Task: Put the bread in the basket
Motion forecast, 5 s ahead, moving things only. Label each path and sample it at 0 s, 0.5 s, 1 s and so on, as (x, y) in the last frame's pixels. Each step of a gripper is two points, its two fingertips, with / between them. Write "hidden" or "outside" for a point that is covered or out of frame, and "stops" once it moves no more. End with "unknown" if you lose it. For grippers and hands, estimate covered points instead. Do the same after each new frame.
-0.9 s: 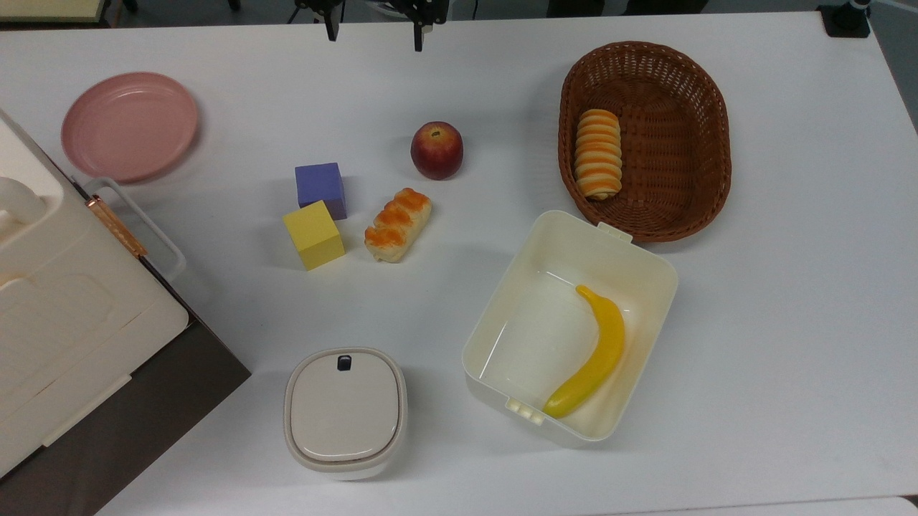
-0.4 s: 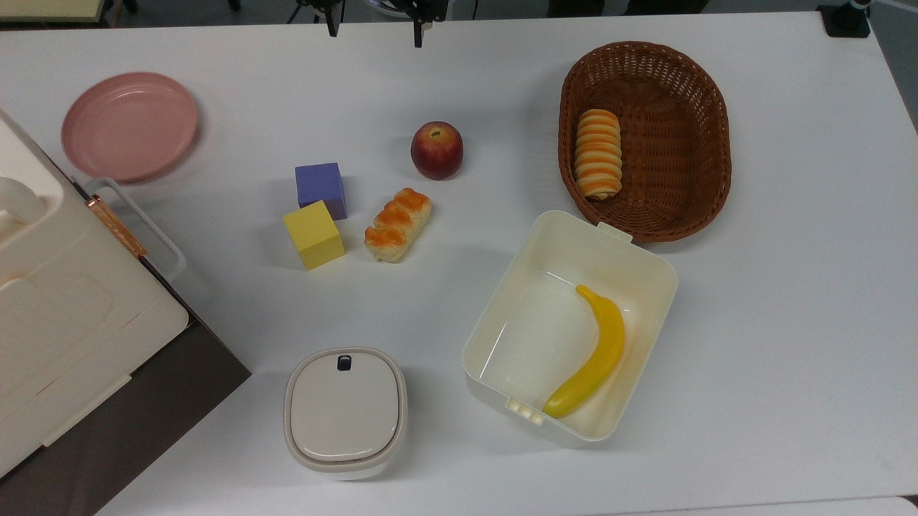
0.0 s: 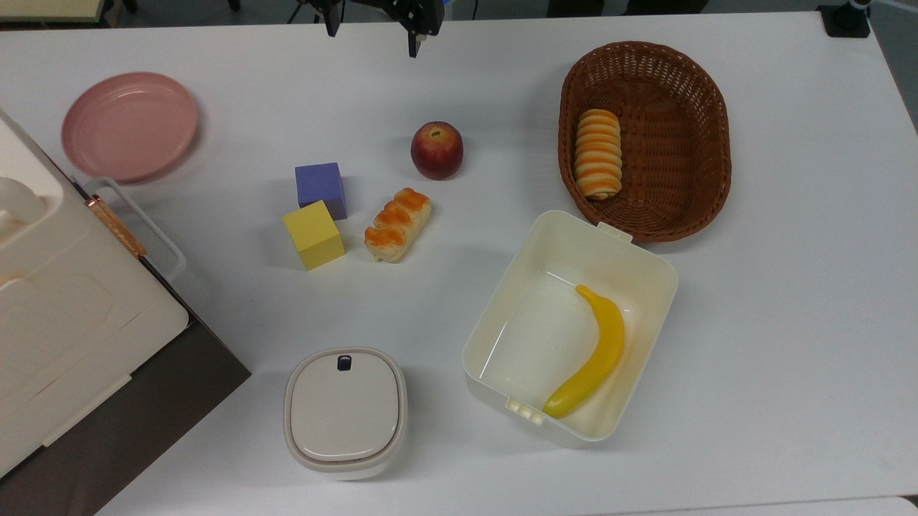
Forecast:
golden glazed bread roll: (397, 225) (397, 225) (397, 225) (394, 226) (391, 230) (390, 231) (387, 230) (404, 200) (496, 156) (608, 99) (655, 73)
gripper: (339, 34)/(410, 53) (350, 74)/(412, 104) (355, 159)/(409, 189) (355, 194)/(405, 223) (349, 195)/(399, 224) (361, 199)/(410, 228) (373, 221)/(408, 241) (386, 205)/(413, 217) (476, 151)/(509, 157) (584, 96)/(622, 95) (610, 70)/(675, 66)

